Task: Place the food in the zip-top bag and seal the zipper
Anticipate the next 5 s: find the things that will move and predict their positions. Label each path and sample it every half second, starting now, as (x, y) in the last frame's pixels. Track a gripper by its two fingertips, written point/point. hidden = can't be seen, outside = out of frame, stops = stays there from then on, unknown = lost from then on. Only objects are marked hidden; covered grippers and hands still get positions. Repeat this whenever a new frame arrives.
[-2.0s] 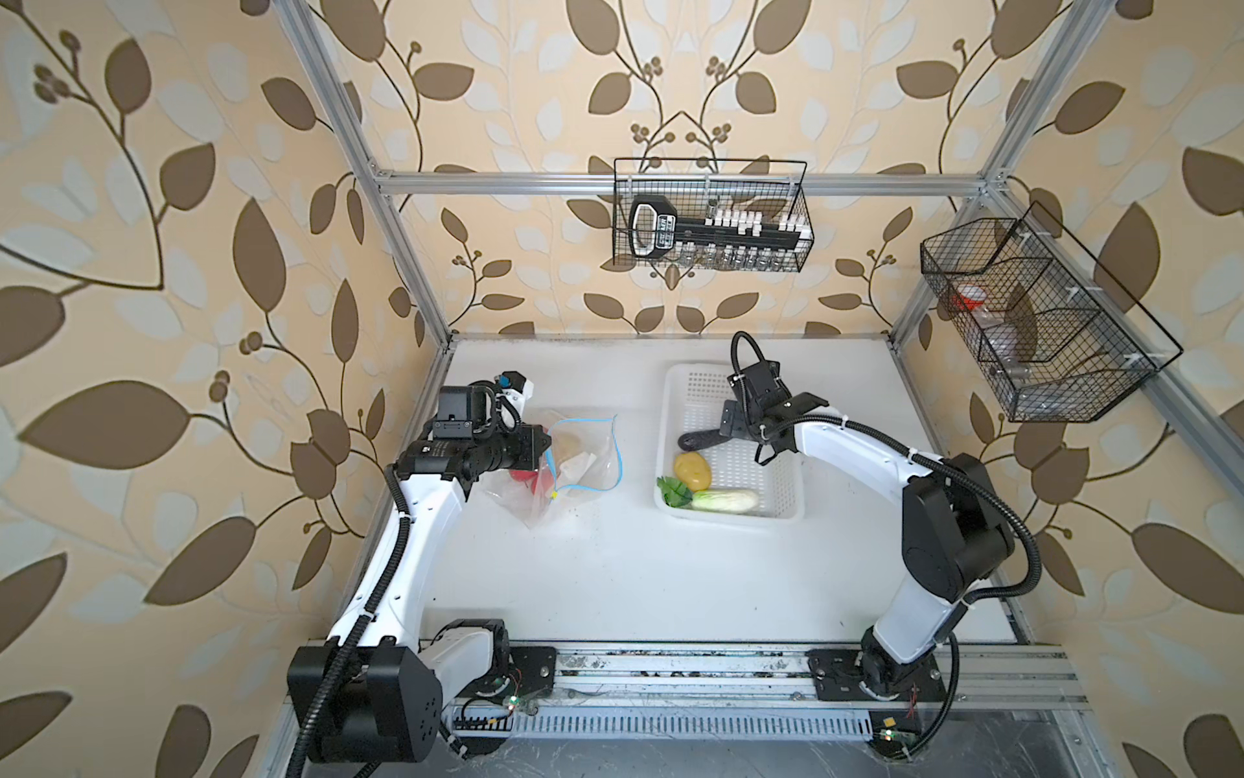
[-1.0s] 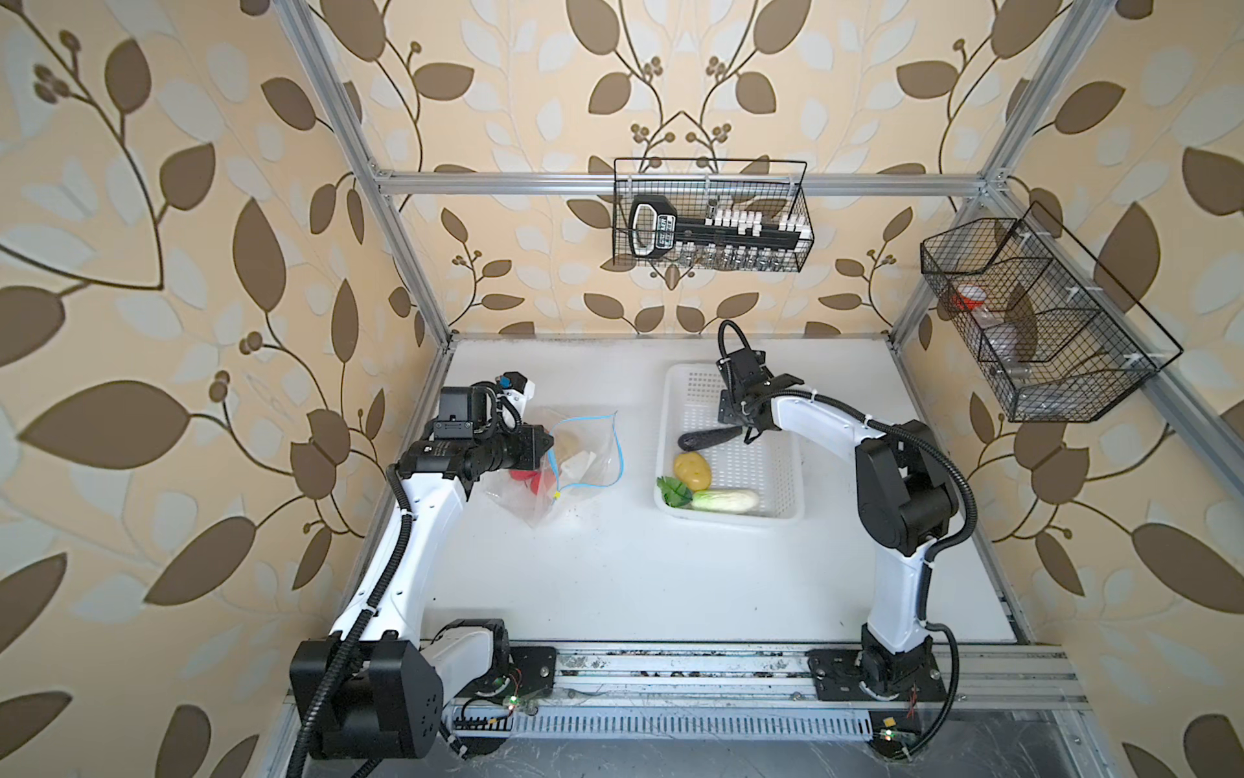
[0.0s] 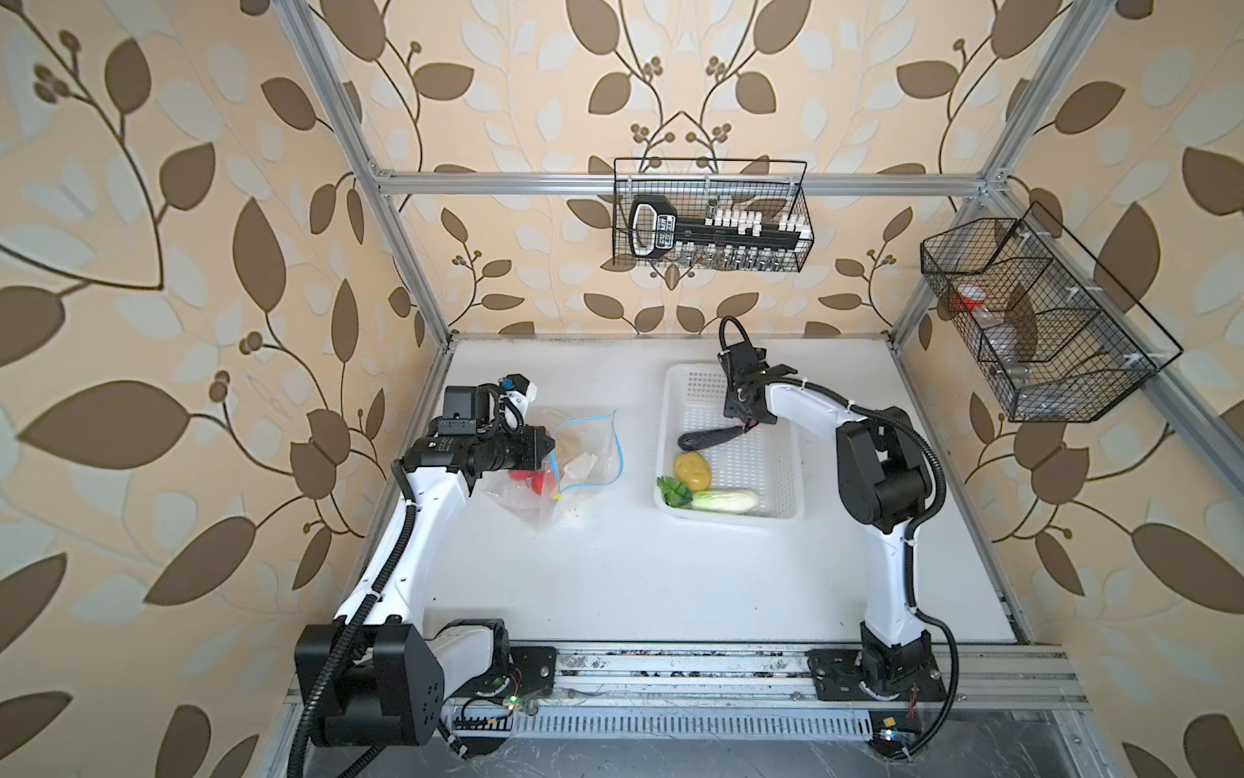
round red fruit: (748, 418) (748, 416) (748, 413) (745, 408) (739, 408) (730, 414) (712, 418) (683, 419) (648, 424) (614, 435) (589, 447)
robot's right gripper: (737, 407)/(766, 411) (735, 405)/(760, 410) (737, 405)/(762, 411) (737, 406)/(762, 413) (727, 404)/(751, 410) (721, 407)/(745, 414) (699, 416)/(723, 421) (671, 421)/(695, 423) (638, 423)/(662, 422) (600, 433)/(625, 430) (576, 450)/(601, 446)

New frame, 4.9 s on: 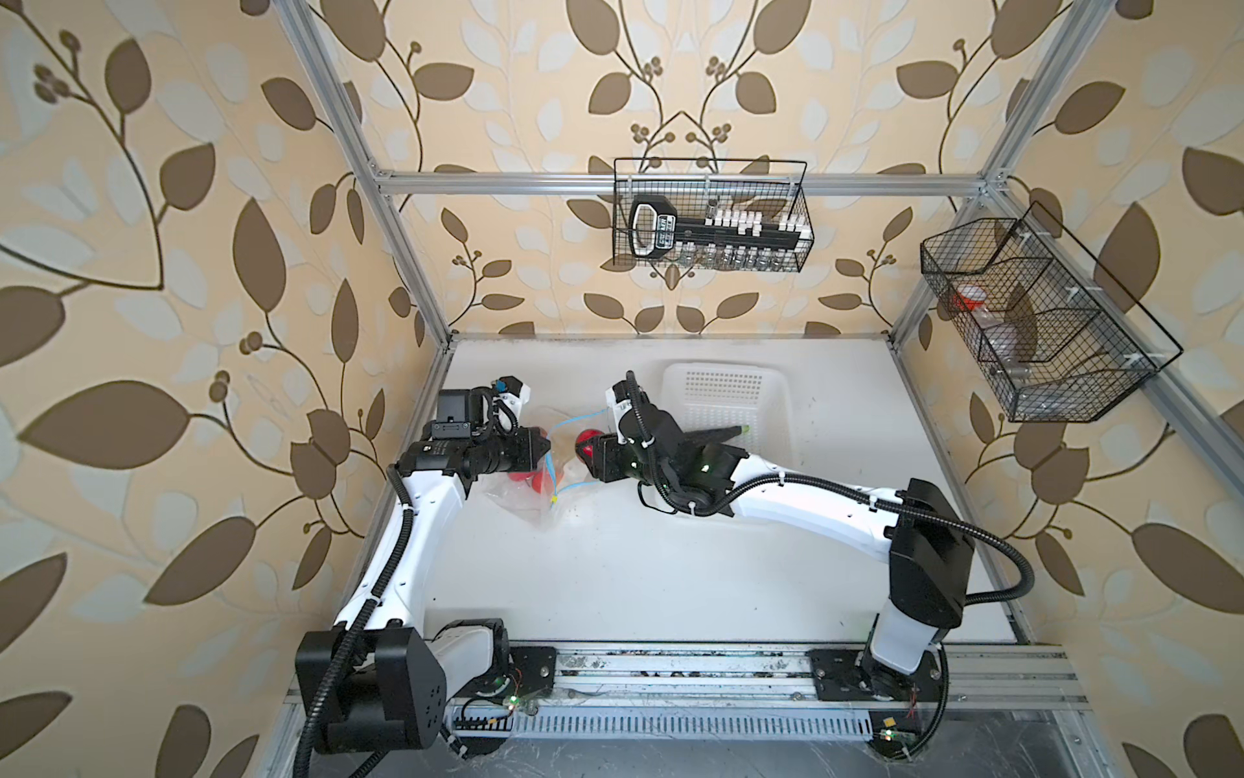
round red fruit: (591, 445) (579, 455) (578, 459) (557, 459) (542, 457) (544, 463) (535, 461) stops
robot's left gripper: (549, 442)/(549, 442) (549, 442)/(549, 442) (545, 404)/(545, 404) (548, 406)/(548, 406) (548, 410)/(548, 410) (550, 423)/(551, 423) (554, 440)/(554, 440) (556, 450)/(556, 450) stops
robot's right gripper: (579, 448)/(604, 444) (568, 456)/(593, 451) (567, 461)/(593, 456) (545, 457)/(585, 447) (562, 455)/(609, 442) (593, 453)/(643, 445) (633, 457)/(687, 458) (671, 462)/(721, 465) (686, 457)/(736, 459) (682, 464)/(729, 462) (681, 464)/(720, 462)

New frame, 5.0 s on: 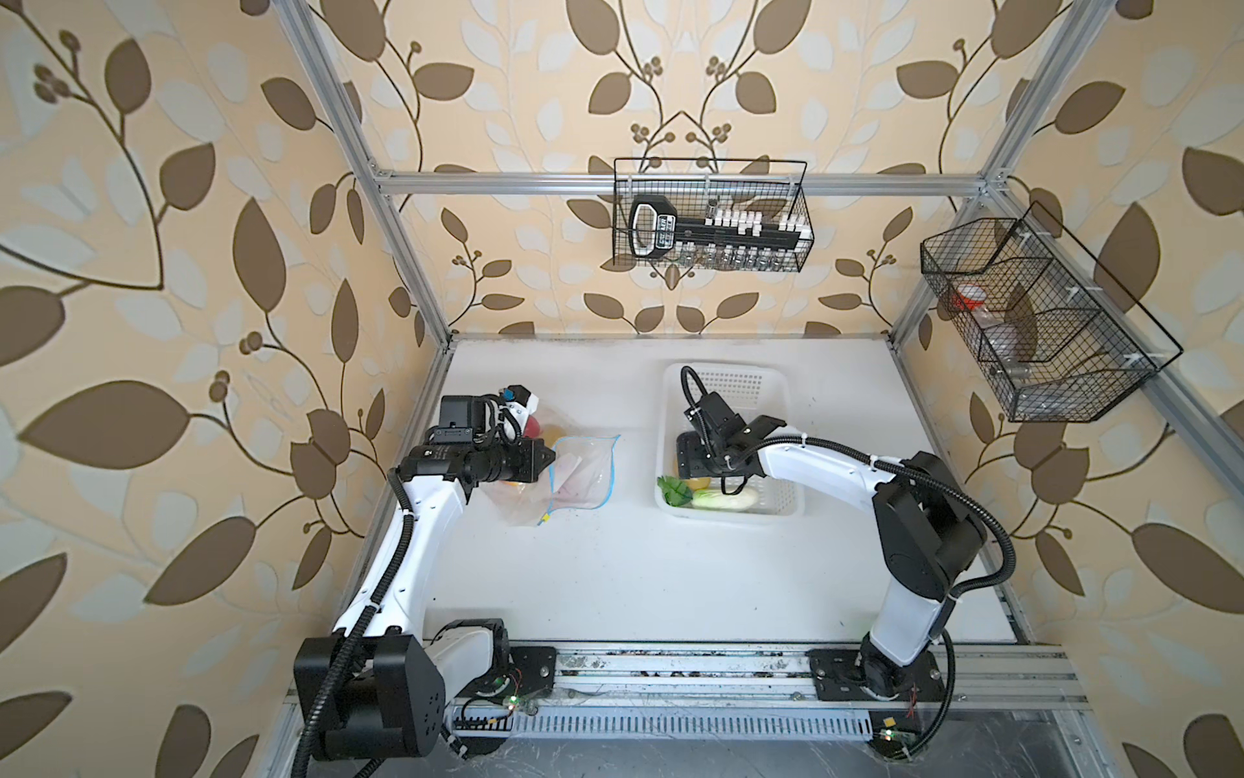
clear zip-top bag with blue zipper: (550, 475) (550, 475) (550, 475) (550, 474) (549, 473) (548, 472) (546, 471) (546, 469) (542, 459) (544, 451) (544, 445)
yellow potato: (692, 471) (692, 471) (695, 471) (699, 470) (703, 467) (704, 464) (697, 454) (689, 442) (676, 436) (636, 426) (603, 424)
robot's left gripper: (555, 453)/(555, 454) (555, 453)/(555, 454) (555, 453)/(555, 453) (555, 454)/(556, 454) (556, 454)/(556, 454) (553, 452)/(553, 452) (552, 452)/(552, 452) (550, 452)/(550, 452) (543, 436)/(543, 436) (541, 423)/(541, 423) (542, 416)/(542, 416)
robot's right gripper: (681, 464)/(721, 462) (676, 467)/(713, 466) (679, 466)/(711, 465) (682, 463)/(714, 463) (690, 460)/(721, 464) (688, 454)/(719, 458) (683, 446)/(715, 450) (684, 436)/(716, 439) (663, 439)/(696, 440) (622, 433)/(654, 429) (588, 434)/(621, 428)

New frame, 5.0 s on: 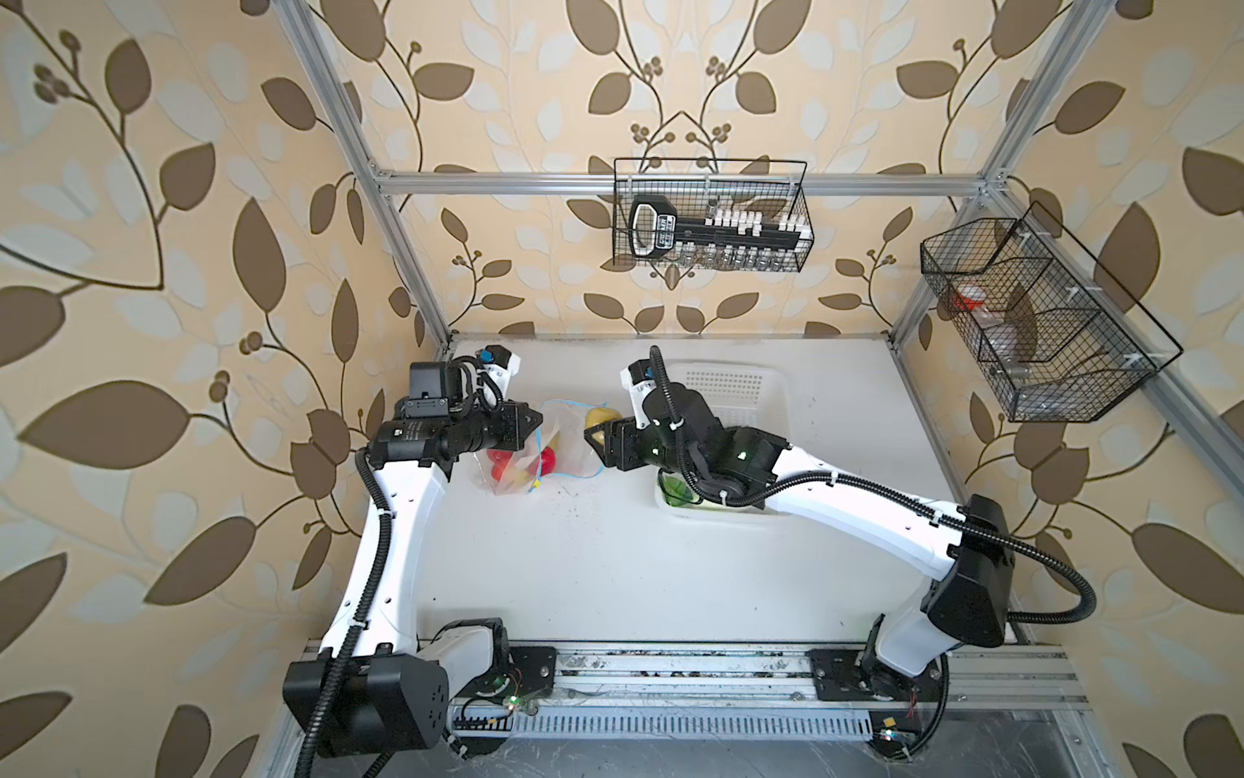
yellow potato: (603, 424) (590, 426) (578, 428) (566, 430) (565, 437) (564, 444) (564, 451) stops
robot's right gripper: (588, 434)/(621, 428) (573, 439)/(605, 432) (559, 434)/(592, 428) (555, 439)/(588, 432) (547, 435)/(583, 428) (547, 436)/(587, 427) (570, 426)/(618, 416) (613, 416)/(663, 412) (672, 409)/(723, 417) (710, 414)/(758, 434) (727, 423)/(773, 447)

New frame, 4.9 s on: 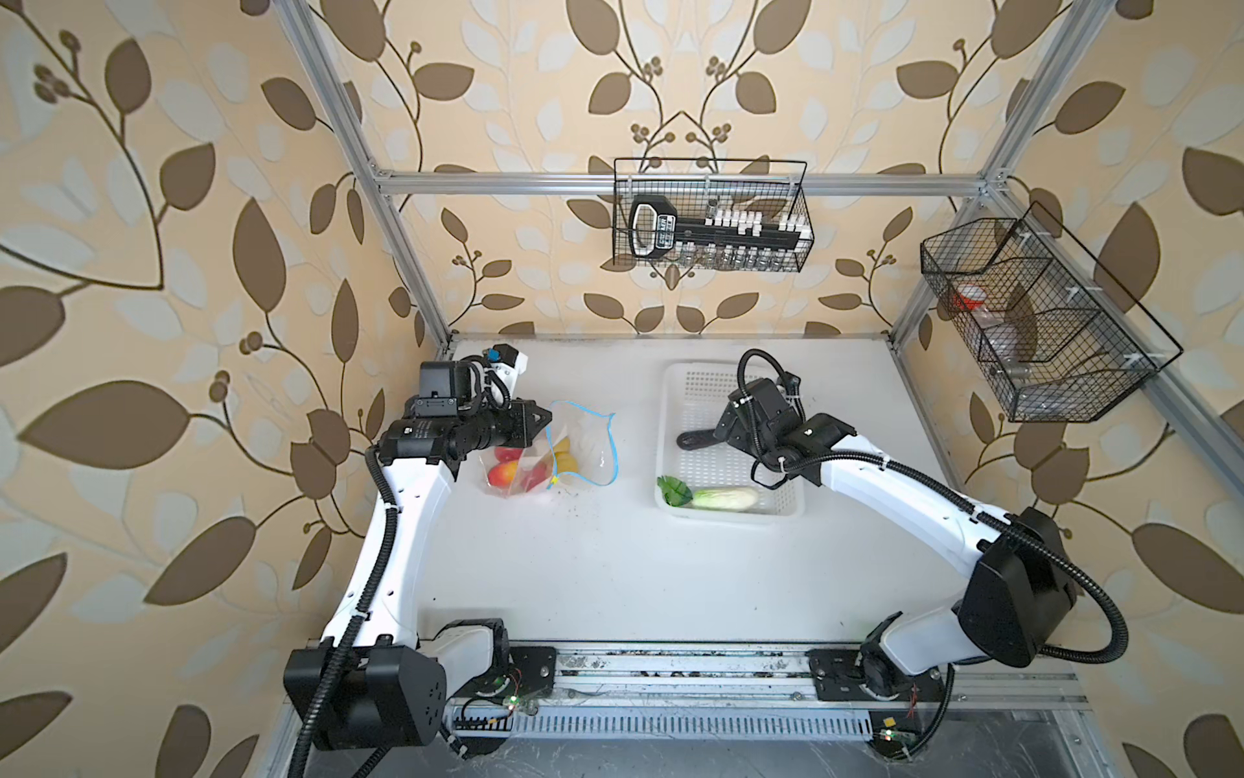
robot's right gripper: (726, 421)/(772, 445) (720, 423)/(762, 449) (725, 427)/(758, 452) (729, 433)/(753, 456) (721, 421)/(741, 444) (724, 423)/(740, 441) (724, 425)/(735, 438) (726, 424)/(731, 430) (727, 425)/(731, 431) (733, 418)/(737, 424) (730, 404)/(734, 410)

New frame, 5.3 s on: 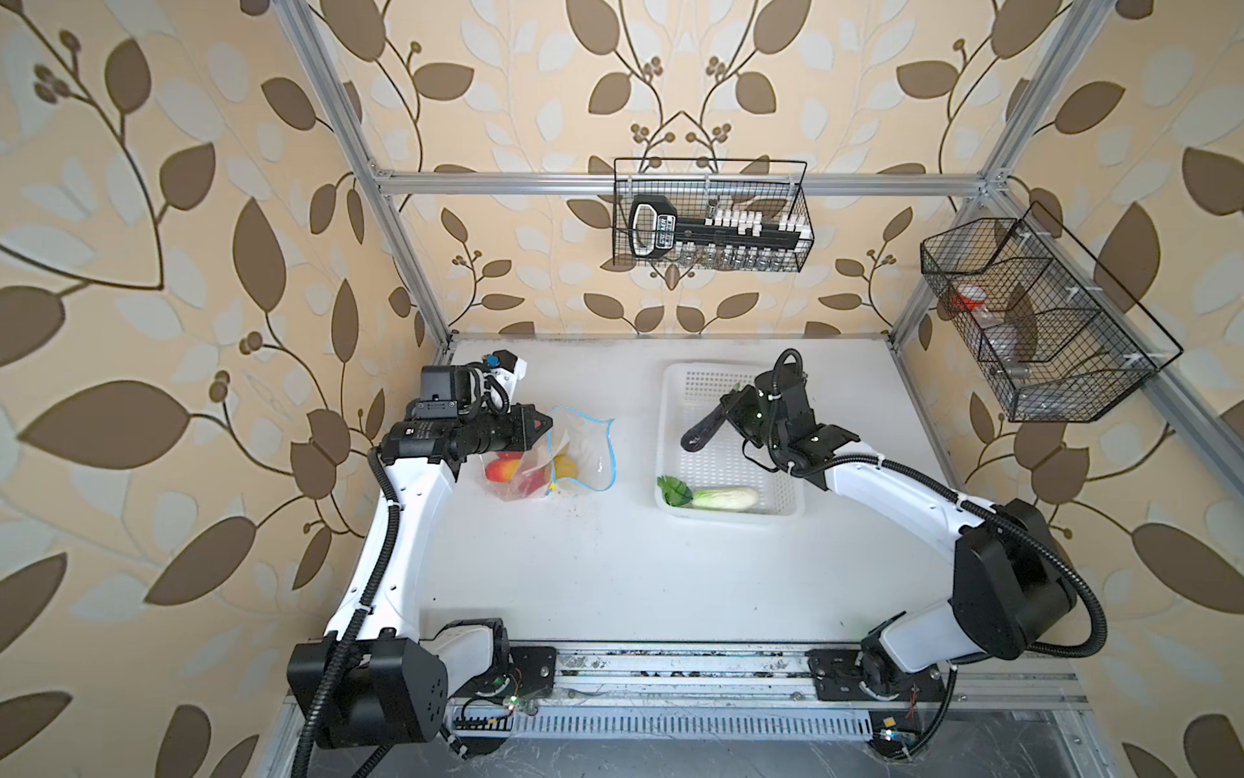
clear zip-top bag with blue zipper: (550, 455) (551, 445) (556, 440) (558, 439) (560, 436) (560, 429) (564, 418) stops
round red fruit: (533, 477) (534, 468) (537, 465) (538, 462) (546, 443) (550, 435) (550, 432) hidden (575, 412) stops
yellow potato: (564, 465) (559, 452) (558, 445) (560, 445) (574, 445) (579, 443) hidden hidden (585, 432) stops
dark purple eggplant: (707, 424) (682, 411) (649, 395) (614, 402) (585, 409) (568, 413) (555, 419) (552, 422) stops
robot's left gripper: (551, 420)/(551, 420) (551, 404)/(551, 404) (556, 400)/(557, 400) (558, 400)/(558, 400) (557, 392)/(558, 392) (559, 379)/(559, 379) (559, 365)/(559, 365) (557, 361)/(557, 361) (557, 365)/(557, 365) stops
robot's right gripper: (724, 399)/(729, 404) (702, 381)/(708, 386) (664, 361)/(671, 364) (625, 367)/(633, 369) (594, 373)/(602, 374) (572, 377)/(582, 377) (557, 382)/(576, 381) (556, 381)/(590, 378) (599, 372)/(644, 369) (663, 403)/(712, 392) (696, 460)/(741, 435)

